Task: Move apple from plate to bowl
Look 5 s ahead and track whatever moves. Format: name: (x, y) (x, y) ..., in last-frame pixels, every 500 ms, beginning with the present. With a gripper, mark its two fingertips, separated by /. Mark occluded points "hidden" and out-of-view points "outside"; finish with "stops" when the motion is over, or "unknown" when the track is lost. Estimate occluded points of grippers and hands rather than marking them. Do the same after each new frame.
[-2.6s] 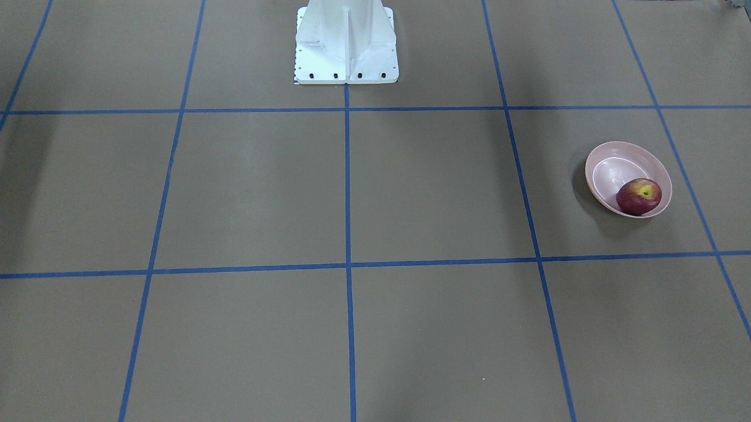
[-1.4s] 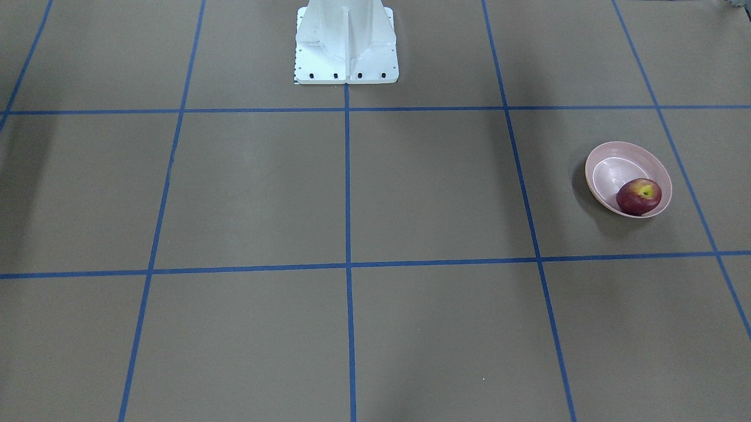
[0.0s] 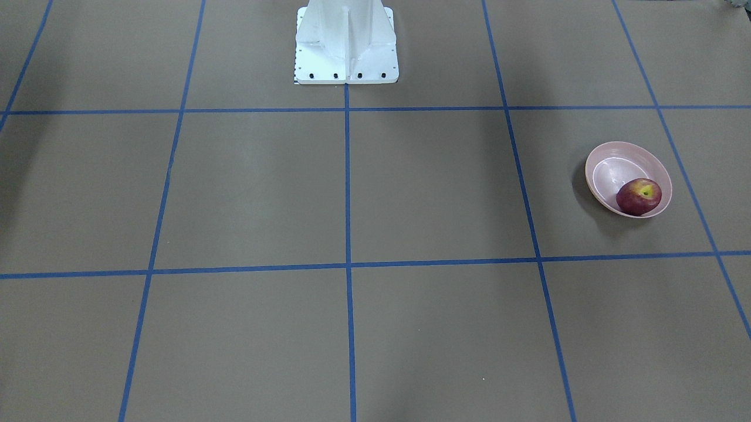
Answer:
small pink bowl: hidden hidden hidden hidden hidden hidden hidden hidden (140, 236) (291, 214) (328, 205)
robot's right gripper: outside outside outside outside outside outside outside outside (138, 249)/(137, 250) (278, 207)/(277, 207) (304, 200)/(302, 200)

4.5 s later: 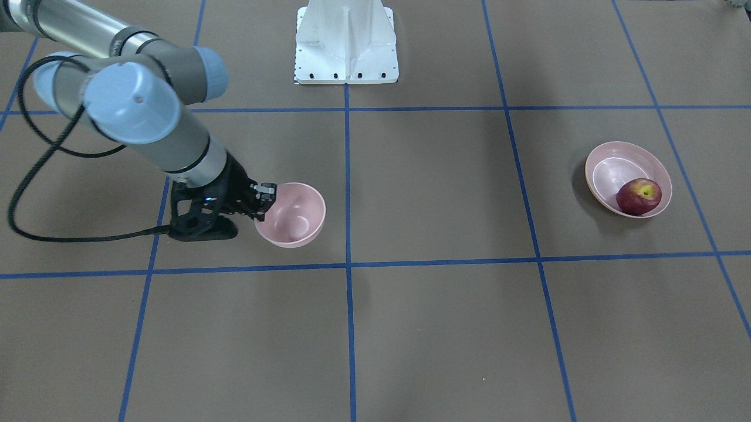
small pink bowl: (290, 215) (327, 205) (341, 204) (342, 207) stops
robot's left gripper: outside outside outside outside outside outside (709, 147)/(666, 149) (696, 185)/(655, 187) (681, 196)/(642, 197) (673, 195)/(634, 196) (666, 194)/(628, 194)
robot's right gripper: (277, 207)/(276, 207) (303, 199)/(302, 200) (316, 207)/(315, 207) (322, 208)/(317, 209) (322, 216)/(282, 221) (242, 240)/(191, 242) (164, 228)/(105, 232) (155, 220)/(96, 226) stops

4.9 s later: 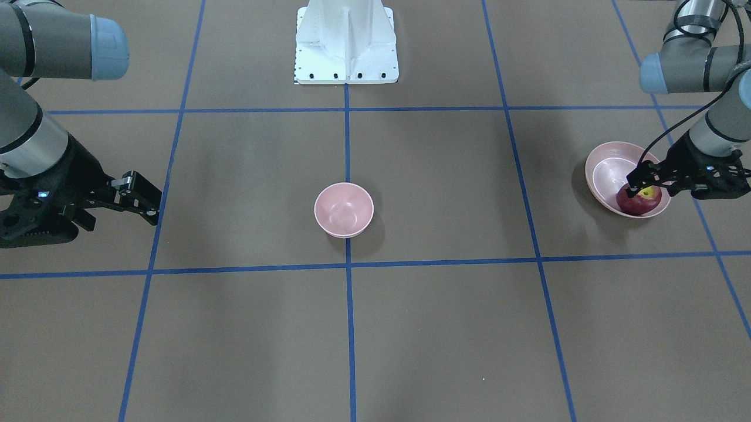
red apple: (638, 196) (637, 196) (636, 196) (619, 195) (560, 192) (500, 190) (422, 208) (365, 213) (346, 207) stops
robot's left gripper: (669, 194)/(630, 195) (659, 193)/(621, 193) (657, 194)/(619, 194) (648, 190)/(616, 189) (632, 170)/(597, 170) (513, 182)/(477, 188) (416, 202)/(380, 210) (373, 203)/(338, 210) (364, 197)/(330, 205) stops
robot's right gripper: (155, 220)/(97, 225) (156, 219)/(97, 225) (155, 219)/(97, 225) (154, 219)/(96, 225) (149, 219)/(91, 224) (147, 219)/(89, 224) (123, 221)/(65, 227) (111, 223)/(52, 229) stops

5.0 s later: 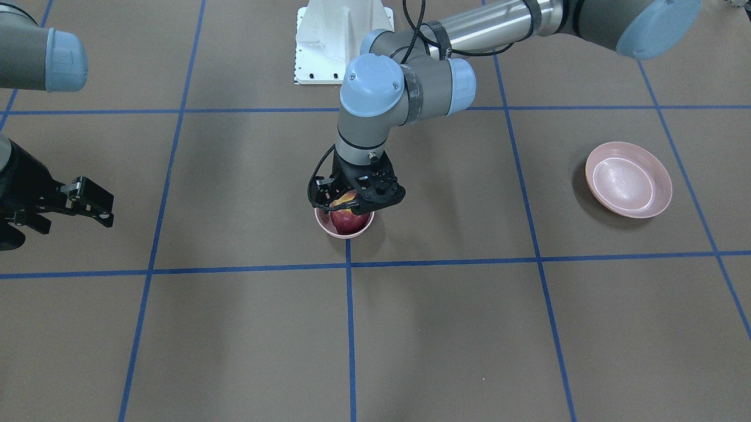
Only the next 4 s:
robot's left gripper: (368, 197)/(328, 208) (414, 186)/(371, 190) (550, 180)/(499, 180) (713, 196)/(653, 194) outside/(726, 194) outside outside stops
robot's right gripper: (110, 222)/(52, 228) (82, 241)/(21, 248) (0, 257)/outside outside outside outside outside outside outside

